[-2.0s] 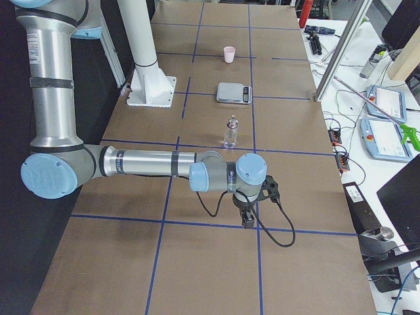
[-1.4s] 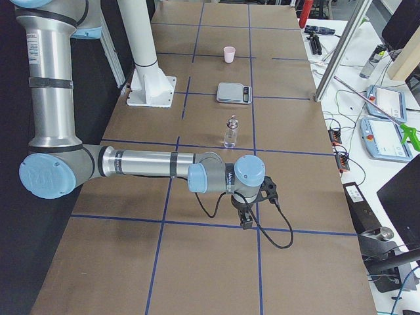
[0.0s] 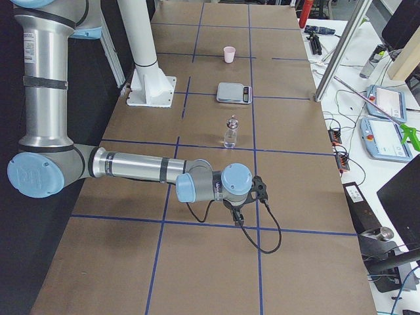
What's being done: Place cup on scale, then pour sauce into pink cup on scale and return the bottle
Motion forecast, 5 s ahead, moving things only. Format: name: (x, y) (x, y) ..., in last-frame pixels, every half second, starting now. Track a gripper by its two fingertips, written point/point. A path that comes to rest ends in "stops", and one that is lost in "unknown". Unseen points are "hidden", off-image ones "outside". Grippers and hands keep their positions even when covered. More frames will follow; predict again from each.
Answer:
pink cup: (229, 54) (229, 54) (229, 54) (229, 54) (229, 54) (229, 54) (229, 54) (230, 54) (231, 53) (232, 58) (233, 73)
robot's left gripper: outside/(237, 3) (234, 19)/(230, 23) (232, 32)/(229, 38) (234, 42)/(230, 48) (233, 46)/(230, 52) (232, 48)/(230, 53) (231, 50)/(229, 54) (229, 53)/(229, 53) (230, 51)/(230, 51) (229, 59)/(229, 59) (231, 73)/(231, 73)

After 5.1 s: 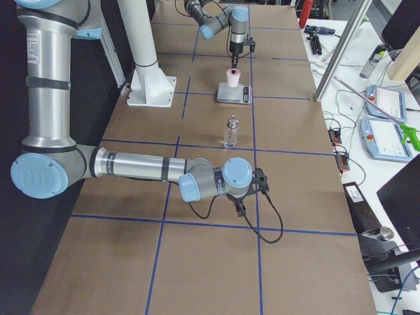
robot's left gripper: (231, 76)/(231, 76) (230, 82)/(230, 82) (230, 82)/(230, 83) (231, 77)/(230, 80) (235, 56)/(234, 59) (237, 52)/(236, 55) (238, 51)/(237, 55) (242, 46)/(240, 50) (250, 31)/(246, 36) (255, 23)/(250, 29) (254, 22)/(249, 28)
robot's right gripper: (232, 188)/(239, 209) (232, 188)/(239, 209) (232, 188)/(239, 209) (232, 182)/(240, 203) (234, 150)/(238, 170) (222, 132)/(224, 151) (210, 122)/(213, 139) (211, 121)/(213, 136) (216, 127)/(218, 141) (219, 131)/(221, 145) (223, 130)/(225, 144)

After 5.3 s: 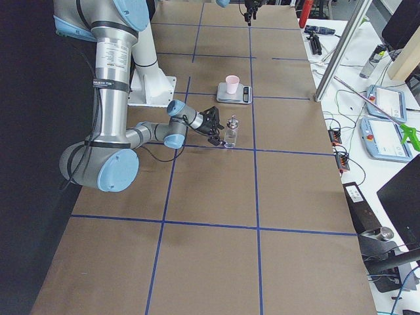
clear glass sauce bottle: (231, 133) (231, 133) (231, 133) (231, 133) (231, 133) (231, 133) (231, 132) (231, 131) (232, 126) (233, 116) (234, 105)
robot's right gripper: (224, 130)/(225, 143) (226, 132)/(227, 145) (227, 131)/(228, 145) (228, 131)/(230, 145) (231, 130)/(232, 143) (232, 130)/(233, 143) (233, 130)/(234, 143) (234, 131)/(235, 140) (235, 126)/(237, 135) (240, 117)/(241, 124) (240, 106)/(241, 111)

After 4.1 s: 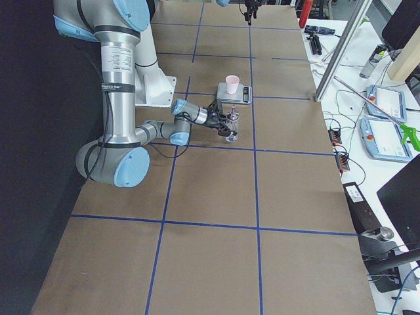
clear glass sauce bottle: (232, 125) (233, 114) (234, 103) (234, 96) (232, 93) (231, 90) (230, 93) (231, 93) (232, 94) stops
robot's right gripper: (235, 125)/(237, 134) (240, 116)/(241, 122) (239, 105)/(241, 110) (235, 96)/(237, 101) (234, 95)/(236, 98) (233, 96)/(235, 98) (231, 100)/(235, 99) (232, 99)/(237, 95) (234, 100)/(240, 95) stops

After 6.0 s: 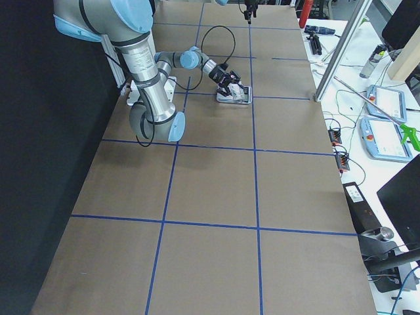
clear glass sauce bottle: (236, 91) (236, 90) (237, 90) (237, 89) (237, 90) (237, 91) (237, 93) (238, 94) (239, 93) (240, 93) (241, 99)
robot's right gripper: (237, 98)/(244, 90) (238, 98)/(244, 89) (238, 98)/(245, 89) (238, 98)/(244, 89) (238, 98)/(245, 88) (239, 97)/(245, 89) (238, 97)/(245, 91) (237, 97)/(244, 93) (238, 95)/(244, 95) (241, 95)/(243, 101) (243, 100)/(243, 108)

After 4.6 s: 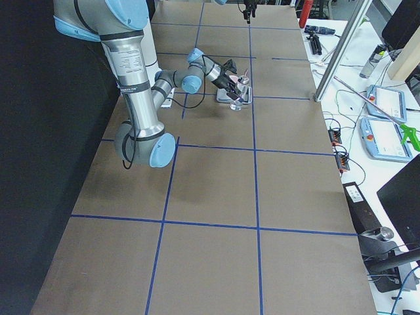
clear glass sauce bottle: (240, 93) (241, 101) (240, 110) (239, 119) (237, 124) (236, 130) (235, 132) stops
robot's right gripper: (241, 95)/(243, 101) (243, 102)/(243, 110) (243, 113)/(242, 122) (242, 120)/(240, 129) (240, 125)/(239, 133) (240, 131)/(238, 140) (239, 133)/(238, 142) (239, 133)/(238, 143) (238, 134)/(237, 143) (238, 134)/(237, 143) (236, 131)/(235, 144)

